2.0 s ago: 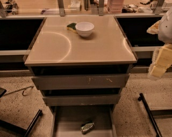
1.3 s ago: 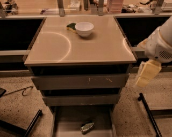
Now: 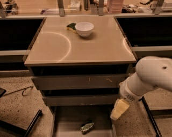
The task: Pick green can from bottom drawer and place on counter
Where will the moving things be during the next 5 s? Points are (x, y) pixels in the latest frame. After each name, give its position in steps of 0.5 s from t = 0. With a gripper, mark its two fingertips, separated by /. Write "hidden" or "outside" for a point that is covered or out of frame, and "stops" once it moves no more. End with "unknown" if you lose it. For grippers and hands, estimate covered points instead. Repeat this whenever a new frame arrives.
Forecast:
robot gripper with yellow fingers: (113, 119)/(120, 84) (111, 121)/(118, 87) (107, 125)/(115, 92) (103, 128)/(110, 97) (99, 131)/(105, 103) (99, 133)/(104, 105) (98, 133)/(102, 106) (93, 134)/(99, 109) (91, 135)/(98, 111) (89, 136)/(97, 113) (87, 136)/(95, 115)

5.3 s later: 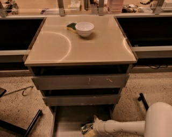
green can: (87, 128) (87, 128) (87, 128) (87, 128) (87, 128) (87, 128) (87, 128) (87, 128) (87, 127) (86, 126) (85, 125)
robot gripper with yellow fingers: (85, 136)/(95, 116) (84, 135)/(93, 115) (83, 136)/(92, 115) (84, 136)/(92, 116) (84, 135)/(91, 115) (84, 134)/(90, 114) (84, 134)/(90, 113) (85, 135)/(90, 115) (85, 134)/(90, 116) (84, 131)/(89, 118) (84, 129)/(88, 120)

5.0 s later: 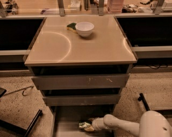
green can: (85, 125) (86, 123) (86, 122) (83, 119) (78, 116) (77, 115) (77, 114) (74, 108) (74, 103) (76, 98) (77, 83)
robot gripper with yellow fingers: (84, 129)/(88, 120) (85, 127)/(89, 117) (85, 127)/(89, 116) (83, 124)/(87, 113) (78, 122)/(83, 111) (76, 121)/(81, 109) (76, 121)/(81, 108) (73, 115)/(77, 102) (73, 111)/(78, 96) (74, 106)/(80, 91) (76, 91)/(81, 76)

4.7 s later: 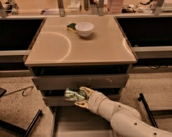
green can: (76, 95) (77, 77) (78, 65) (77, 57) (76, 48) (77, 48) (78, 49) (80, 50) stops
robot gripper with yellow fingers: (74, 103)/(80, 88) (77, 86)/(82, 70) (77, 74)/(82, 57) (77, 65)/(82, 49) (77, 56)/(81, 40) (77, 56)/(81, 41) (78, 55)/(82, 42) (79, 57)/(83, 44) stops

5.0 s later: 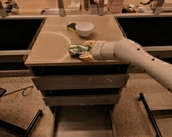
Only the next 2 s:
robot gripper with yellow fingers: (79, 57)/(83, 44) (79, 58)/(89, 36) (83, 60)/(97, 32) (88, 61)/(107, 29) (93, 63)/(116, 27)

